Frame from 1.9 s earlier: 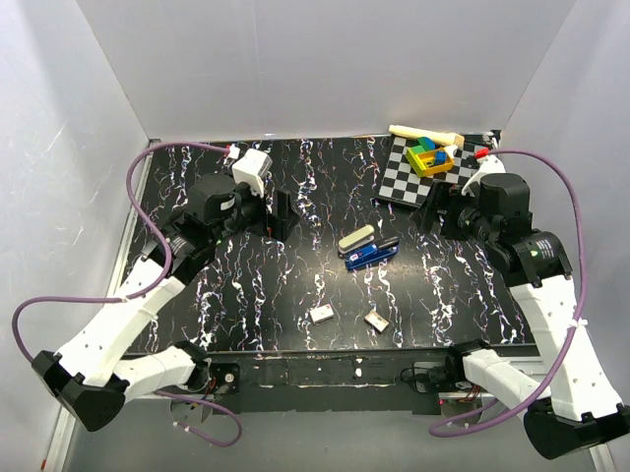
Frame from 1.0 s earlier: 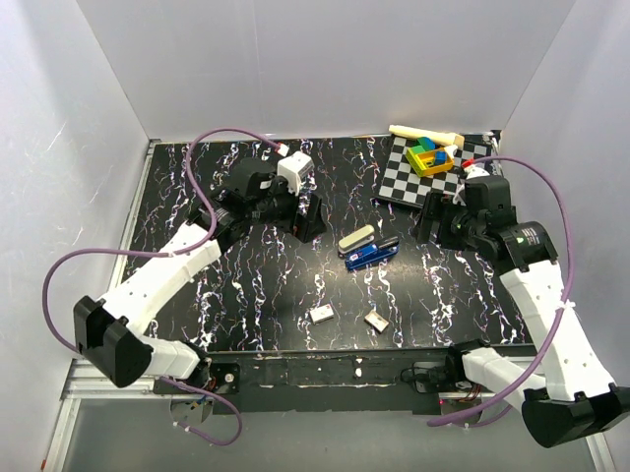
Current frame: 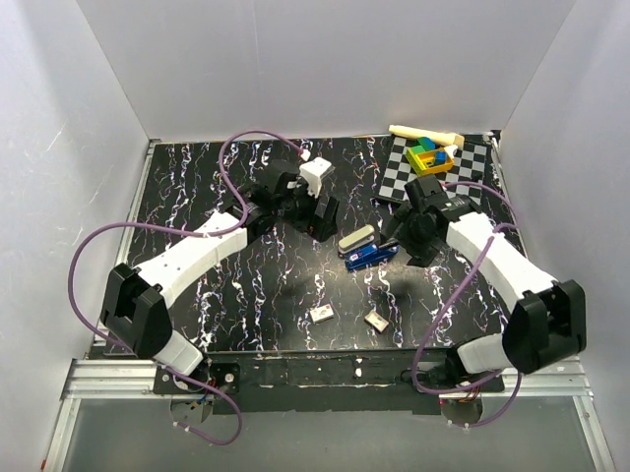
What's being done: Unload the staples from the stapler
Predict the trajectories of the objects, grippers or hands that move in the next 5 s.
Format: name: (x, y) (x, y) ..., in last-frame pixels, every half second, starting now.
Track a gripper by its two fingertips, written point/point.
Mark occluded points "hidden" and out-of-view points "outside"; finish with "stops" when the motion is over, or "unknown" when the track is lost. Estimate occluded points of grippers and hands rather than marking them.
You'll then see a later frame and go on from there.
blue stapler: (372, 254) (372, 254) (372, 254) (372, 254) (377, 256) (390, 256) (403, 268) (400, 279) (396, 280) (394, 280) (382, 262)
beige stapler: (356, 240) (356, 240) (356, 240) (356, 240) (356, 240) (356, 240) (356, 240) (356, 240) (356, 238) (350, 234) (322, 224)
robot's left gripper: (309, 213)/(337, 230) (306, 217)/(334, 234) (302, 221)/(330, 238) (302, 224)/(329, 240) (301, 226)/(329, 243) (317, 221)/(343, 240) (347, 223)/(366, 247) (362, 218)/(379, 242) (356, 219)/(372, 240) (358, 227)/(363, 234) (331, 215)/(338, 221)
robot's right gripper: (384, 243)/(408, 262) (378, 233)/(400, 250) (380, 239)/(397, 253) (378, 243)/(391, 253) (381, 243)/(388, 249) (396, 238)/(405, 243) (407, 253)/(417, 257) (402, 268)/(412, 272) (399, 269)/(408, 272) (397, 270)/(406, 274) (387, 249)/(396, 253)

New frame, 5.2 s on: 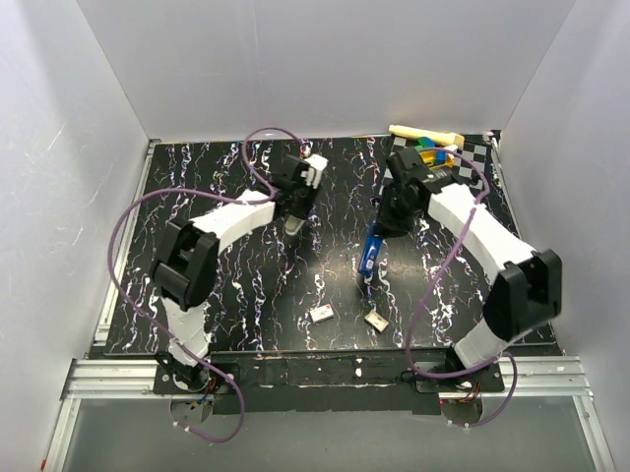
blue stapler: (372, 244) (340, 238) (308, 231) (294, 229) stops
beige stapler: (297, 217) (269, 226) (243, 237) (233, 242) (235, 240) (240, 239) (260, 243) (285, 258) (294, 273) (297, 281) (298, 281)
robot's left gripper: (299, 206)/(307, 210) (247, 209)/(257, 211) (229, 215)/(240, 215) (227, 227)/(237, 227) (229, 226)/(239, 226) (233, 224)/(243, 225) (258, 227)/(266, 230) (293, 247)/(297, 253) (303, 260)/(302, 267) (310, 268)/(308, 275) (311, 268)/(309, 274)
robot's right gripper: (374, 233)/(383, 236) (331, 215)/(340, 217) (299, 215)/(307, 216) (294, 216)/(302, 218) (294, 215)/(302, 218) (290, 212)/(305, 216) (319, 208)/(338, 209) (330, 239)/(344, 232) (324, 261)/(333, 246) (314, 275)/(319, 260) (310, 272)/(314, 262)

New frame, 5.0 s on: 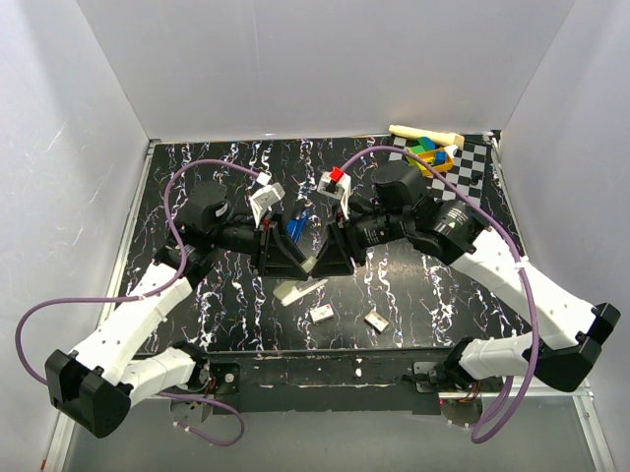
beige stapler: (298, 281) (296, 279) (293, 276) (290, 274) (283, 273) (278, 263) (276, 252) (273, 245) (273, 246) (273, 250) (266, 251)
robot's left gripper: (311, 268)/(309, 274) (310, 268)/(309, 274) (309, 262)/(308, 270) (307, 258)/(307, 265) (302, 256)/(302, 263) (293, 214)/(296, 221) (286, 211)/(290, 218) (278, 215)/(285, 217) (273, 214)/(281, 215) (272, 222)/(280, 222) (266, 223)/(275, 222)
robot's right gripper: (310, 273)/(314, 262) (312, 276)/(312, 274) (310, 276)/(310, 275) (307, 275)/(307, 274) (301, 283)/(301, 282) (301, 322)/(301, 322) (321, 298)/(321, 298) (320, 251)/(320, 251) (284, 247)/(284, 247) (269, 256)/(269, 256) (265, 262)/(265, 262)

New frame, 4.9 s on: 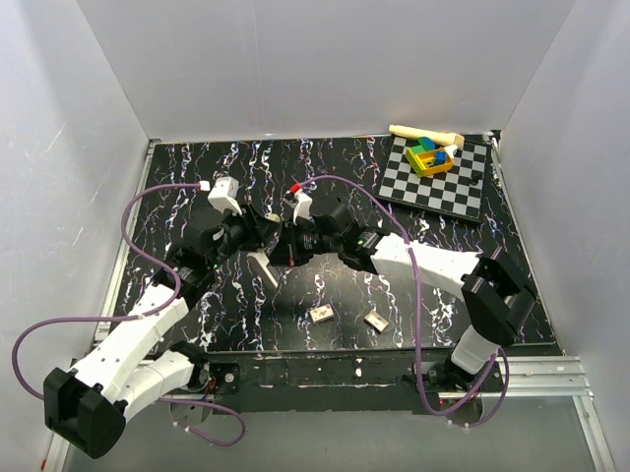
beige stapler: (266, 252) (264, 249) (259, 235) (267, 237) (277, 242) (278, 247) (284, 253) (296, 261) (298, 260) (279, 226) (260, 216)
robot's left gripper: (267, 222)/(275, 222) (264, 224)/(273, 224) (257, 214)/(266, 215) (268, 214)/(275, 215) (282, 222)/(286, 224) (287, 230)/(289, 235) (295, 239)/(296, 246) (301, 246)/(302, 254) (303, 244)/(305, 251) (279, 204)/(288, 208) (248, 202)/(257, 201)
robot's right gripper: (266, 262)/(266, 262) (275, 264)/(275, 264) (304, 250)/(304, 250) (292, 264)/(292, 264) (287, 256)/(287, 256) (288, 259)/(288, 259) (289, 265)/(289, 265) (301, 273)/(301, 273) (313, 268)/(313, 268) (343, 260)/(344, 260) (347, 269)/(348, 268)

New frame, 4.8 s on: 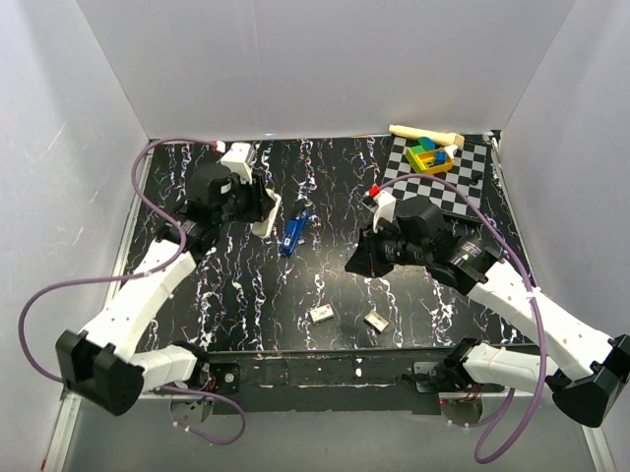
beige stapler: (265, 213) (254, 218) (248, 222) stops
robot's left gripper: (262, 200)/(271, 201) (244, 209)/(252, 208) (241, 209)/(251, 208) (239, 208)/(251, 207) (243, 187)/(264, 186) (263, 184)/(292, 189) (262, 185)/(291, 185) (281, 199)/(311, 204) (284, 202)/(314, 207) (282, 211)/(311, 217) (285, 213)/(306, 218)
robot's right gripper: (345, 266)/(347, 265) (346, 269)/(349, 268) (346, 270)/(348, 269) (346, 272)/(348, 271) (342, 274)/(350, 270) (347, 273)/(362, 268) (358, 256)/(388, 250) (356, 260)/(385, 254) (355, 264)/(384, 257) (353, 268)/(380, 261) (350, 269)/(375, 262)

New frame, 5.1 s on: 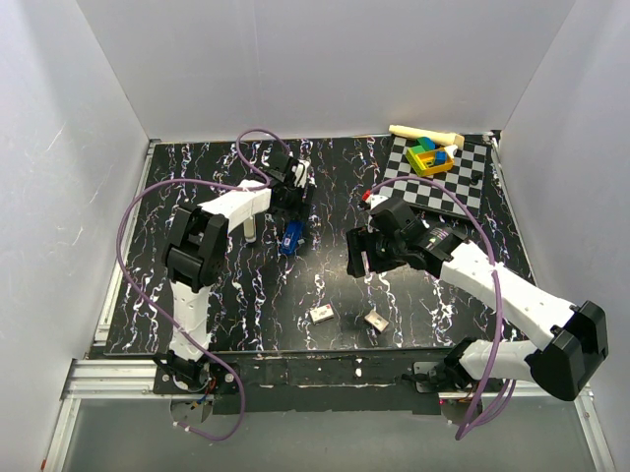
blue stapler: (294, 229) (294, 229) (295, 230) (299, 243) (303, 257) (306, 274) (305, 284) (304, 288) (302, 286) (299, 283) (292, 281)
robot's left gripper: (286, 216)/(306, 221) (289, 219)/(302, 223) (294, 219)/(302, 222) (299, 206)/(306, 210) (312, 236)/(317, 241) (314, 264)/(315, 271) (315, 275)/(315, 281) (315, 279)/(314, 286) (315, 280)/(314, 287) (317, 278)/(316, 285) (320, 271)/(319, 277)
robot's right gripper: (349, 270)/(375, 262) (347, 271)/(372, 264) (346, 274)/(369, 268) (348, 273)/(371, 266) (353, 273)/(371, 262) (344, 270)/(356, 254) (329, 271)/(339, 256) (321, 273)/(328, 258) (318, 273)/(320, 269) (322, 277)/(322, 277) (320, 276)/(320, 275)

